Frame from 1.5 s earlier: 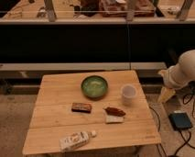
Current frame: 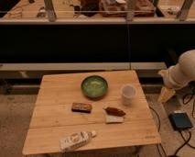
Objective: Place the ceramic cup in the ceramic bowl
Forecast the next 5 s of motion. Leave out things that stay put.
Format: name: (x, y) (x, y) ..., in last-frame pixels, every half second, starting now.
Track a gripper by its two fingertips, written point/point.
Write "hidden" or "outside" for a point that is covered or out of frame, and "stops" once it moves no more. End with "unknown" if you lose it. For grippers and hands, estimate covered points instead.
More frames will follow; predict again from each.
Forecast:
robot's right gripper: (159, 98)/(159, 75) (158, 97)/(157, 74) (151, 95)/(149, 71) (141, 94)/(138, 72) (135, 97)/(130, 76) (130, 99)/(125, 78) (126, 100)/(121, 80) (133, 101)/(128, 83) (133, 105)/(128, 86) (131, 107)/(126, 89) (129, 110)/(124, 91)

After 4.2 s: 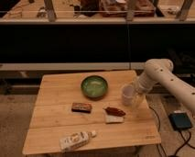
translucent white cup: (128, 95) (128, 95) (128, 95) (127, 96) (125, 97) (121, 94) (115, 87) (110, 82) (104, 83) (99, 84) (98, 85)
robot's right gripper: (132, 106)/(127, 87) (131, 108)/(126, 90) (128, 111)/(123, 93) (126, 107)/(123, 95) (124, 103)/(122, 97) (122, 95)/(121, 92) (117, 86)/(116, 84) (111, 84)/(111, 82) (102, 86)/(102, 82) (102, 88)/(101, 81) (101, 92)/(99, 80)

